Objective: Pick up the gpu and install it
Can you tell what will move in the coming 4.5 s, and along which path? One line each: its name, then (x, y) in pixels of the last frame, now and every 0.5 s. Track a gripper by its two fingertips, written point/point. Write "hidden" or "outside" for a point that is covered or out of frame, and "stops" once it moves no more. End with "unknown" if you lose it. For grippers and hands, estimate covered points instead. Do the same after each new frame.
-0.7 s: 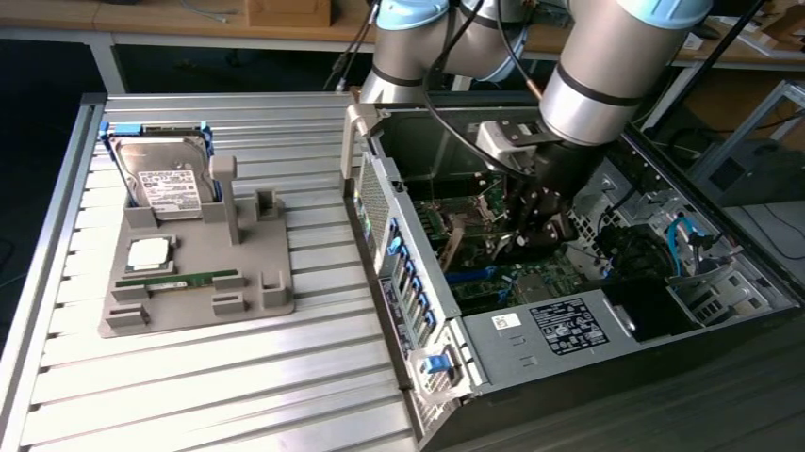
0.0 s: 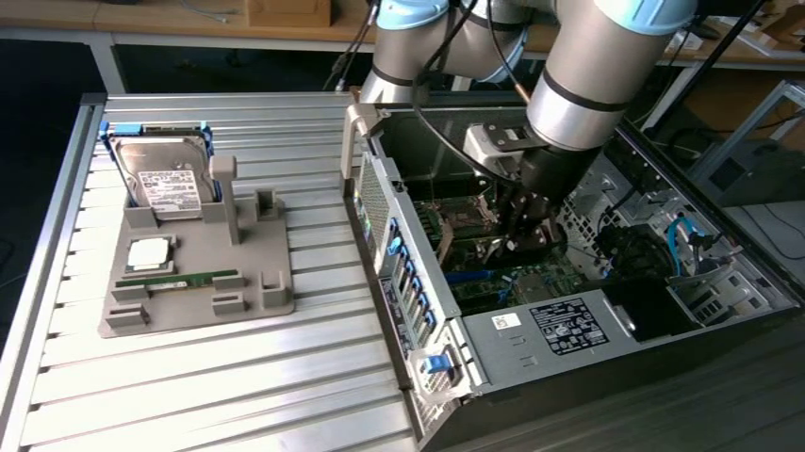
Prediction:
graphics card: (497, 254) (491, 252) (485, 252) (481, 253) (478, 254) (474, 256) (472, 258) stops
gripper: (500, 242)/(505, 253) (491, 241)/(497, 252) (486, 242)/(492, 253) (480, 244)/(485, 255) (476, 246)/(481, 257) (469, 247)/(474, 258) stops

